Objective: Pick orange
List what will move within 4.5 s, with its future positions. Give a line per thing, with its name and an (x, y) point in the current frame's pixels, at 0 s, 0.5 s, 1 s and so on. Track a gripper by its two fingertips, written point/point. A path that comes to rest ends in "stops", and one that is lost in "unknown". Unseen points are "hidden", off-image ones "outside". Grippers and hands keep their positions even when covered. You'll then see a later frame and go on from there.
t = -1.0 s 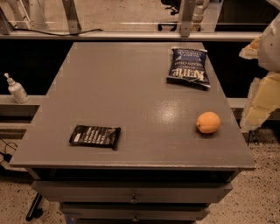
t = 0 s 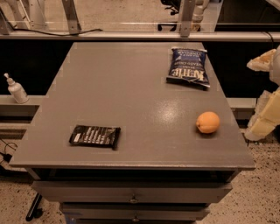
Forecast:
orange: (208, 123) (208, 123) (208, 123) (208, 123) (208, 123) (208, 123) (209, 120) (208, 116) (207, 103) (207, 91)
robot gripper: (248, 137)/(248, 65) (241, 145)/(246, 80) (231, 148)/(241, 91) (220, 149)/(230, 99) (212, 144)/(222, 104) (206, 137)/(215, 108) (204, 129)/(209, 112) (204, 125)/(208, 108) (203, 112)/(208, 95) (203, 101)/(208, 84)

